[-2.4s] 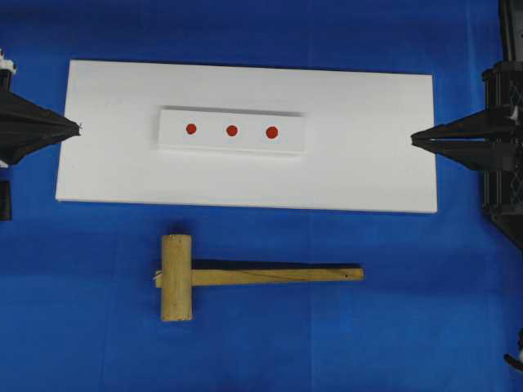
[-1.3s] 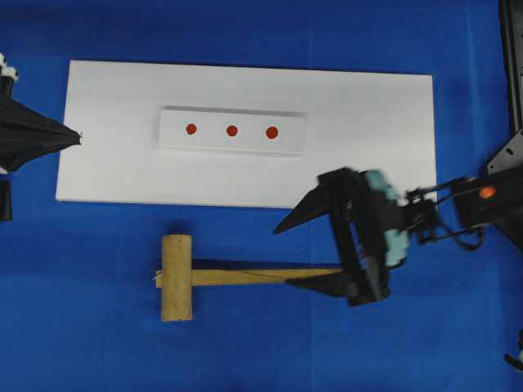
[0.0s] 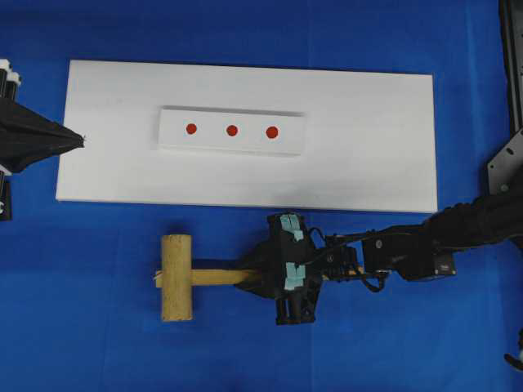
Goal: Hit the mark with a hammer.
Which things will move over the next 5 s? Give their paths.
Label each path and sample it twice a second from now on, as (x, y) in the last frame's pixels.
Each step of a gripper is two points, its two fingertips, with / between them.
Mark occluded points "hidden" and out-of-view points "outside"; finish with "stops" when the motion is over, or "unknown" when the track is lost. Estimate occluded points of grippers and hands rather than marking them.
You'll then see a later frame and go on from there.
wooden mallet: (259, 277) (266, 263) (272, 247) (274, 181) (272, 126) (268, 114) (266, 114) (267, 116) (267, 115) (266, 112) (266, 109)
robot's left gripper: (81, 135)/(80, 140) (80, 135)/(80, 139) (80, 135)/(80, 140) (81, 136)/(80, 140) (81, 135)/(80, 140) (81, 135)/(80, 139) (81, 125)/(81, 129) (84, 108)/(79, 145) (104, 91)/(98, 156) (175, 87)/(176, 149) (186, 98)/(187, 138)
robot's right gripper: (237, 283)/(238, 275) (238, 277)/(238, 269) (253, 262)/(252, 251) (249, 185)/(250, 176) (247, 134)/(248, 124) (240, 107)/(240, 96) (238, 120)/(238, 111) (239, 125)/(238, 116) (238, 125)/(237, 117) (238, 119)/(238, 110) (237, 116)/(237, 107)

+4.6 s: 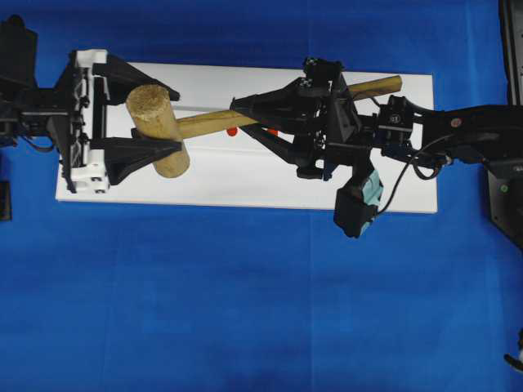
wooden mallet: (266, 111) (266, 108) (265, 107) (260, 108) (251, 115) (243, 123) (243, 125) (243, 128) (244, 127) (257, 131) (280, 141)
robot's left gripper: (181, 87)/(183, 149) (186, 101)/(187, 133) (186, 102)/(187, 135) (182, 102)/(183, 135) (171, 109)/(171, 146) (165, 113)/(164, 151) (165, 114)/(164, 152) (165, 114)/(164, 152) (158, 97)/(158, 165) (106, 100)/(103, 168) (66, 104)/(62, 172)
robot's right gripper: (238, 119)/(237, 110) (237, 114)/(237, 105) (236, 114)/(236, 105) (234, 140)/(231, 79) (243, 142)/(245, 69) (250, 144)/(254, 79) (253, 126)/(254, 121) (253, 127)/(254, 122) (255, 130)/(255, 125) (266, 136)/(266, 131) (290, 147)/(290, 142)

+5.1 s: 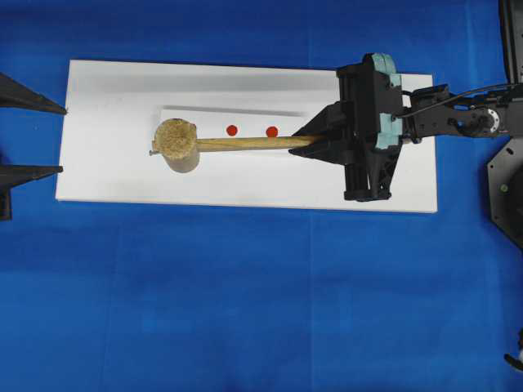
wooden mallet: (285, 143) (280, 110) (275, 114) (272, 128) (290, 104) (322, 110) (323, 137) (337, 138) (351, 138) (361, 131) (367, 114)
robot's right gripper: (292, 148)/(292, 143) (287, 119)/(288, 114) (283, 122)/(284, 118) (280, 136)/(281, 132) (307, 112)/(308, 107) (330, 116)/(331, 111) (330, 142)/(331, 138) (356, 113)/(357, 109) (366, 121)/(367, 116) (365, 147)/(367, 143) (374, 125)/(375, 120)

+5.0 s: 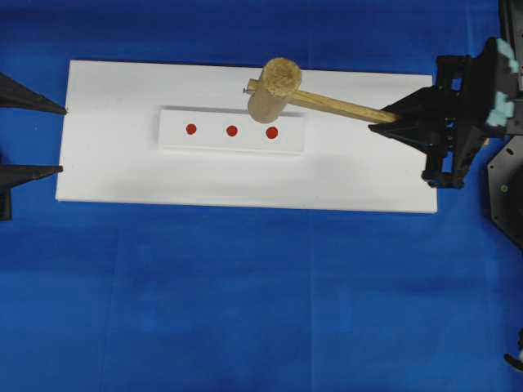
wooden mallet: (368, 114) (327, 119) (286, 125) (245, 131) (244, 132) (244, 132) (243, 134) (242, 135) (241, 136) (248, 133) (252, 134)
robot's left gripper: (66, 105)/(62, 172) (66, 105)/(62, 172) (66, 105)/(62, 172) (64, 95)/(61, 163) (113, 98)/(113, 163) (168, 95)/(171, 160) (182, 110)/(183, 145) (182, 111)/(183, 144) (181, 111)/(183, 144) (186, 112)/(189, 131) (186, 124)/(189, 124)
robot's right gripper: (373, 125)/(374, 120) (354, 127)/(355, 122) (275, 131)/(276, 127) (255, 137)/(256, 132) (255, 138)/(256, 133) (255, 138)/(255, 133) (255, 141)/(256, 136) (254, 145)/(256, 130) (254, 156)/(261, 91) (255, 160)/(259, 93) (255, 162)/(256, 96)

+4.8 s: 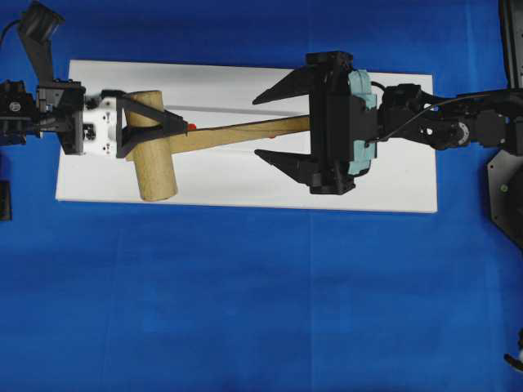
wooden mallet: (253, 132) (251, 136) (251, 138) (261, 139) (271, 140) (287, 138) (284, 184) (274, 243) (266, 265) (263, 273) (260, 277)
robot's left gripper: (186, 119)/(189, 122) (186, 127)/(189, 126) (187, 126)/(190, 127) (186, 119)/(192, 121) (164, 121)/(174, 123) (112, 121)/(116, 123) (106, 102)/(109, 130) (104, 94)/(108, 149) (101, 97)/(104, 148) stops
robot's right gripper: (255, 161)/(257, 94) (254, 153)/(255, 108) (256, 141)/(256, 132) (256, 139)/(256, 131) (270, 142)/(270, 134) (288, 142)/(288, 133) (286, 187)/(286, 179) (278, 247)/(279, 239) (269, 272)/(269, 264) (260, 278)/(260, 271) (261, 282)/(262, 275)

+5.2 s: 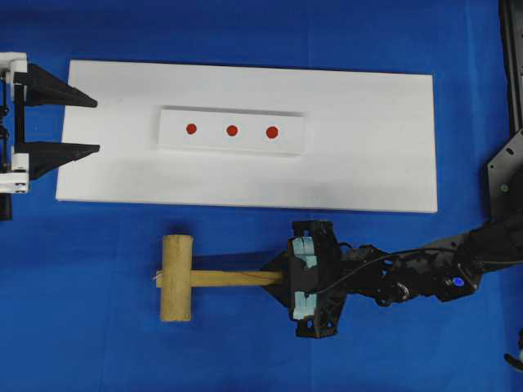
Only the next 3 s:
robot's left gripper: (99, 100)/(102, 150) (99, 100)/(102, 150) (99, 101)/(102, 150) (96, 104)/(99, 153) (93, 102)/(95, 151) (92, 102)/(95, 151) (79, 109)/(78, 161)
robot's right gripper: (263, 285)/(264, 278) (264, 289)/(265, 276) (262, 310)/(265, 260) (277, 299)/(276, 242) (273, 227)/(279, 174) (283, 180)/(292, 128) (368, 172)/(371, 115)

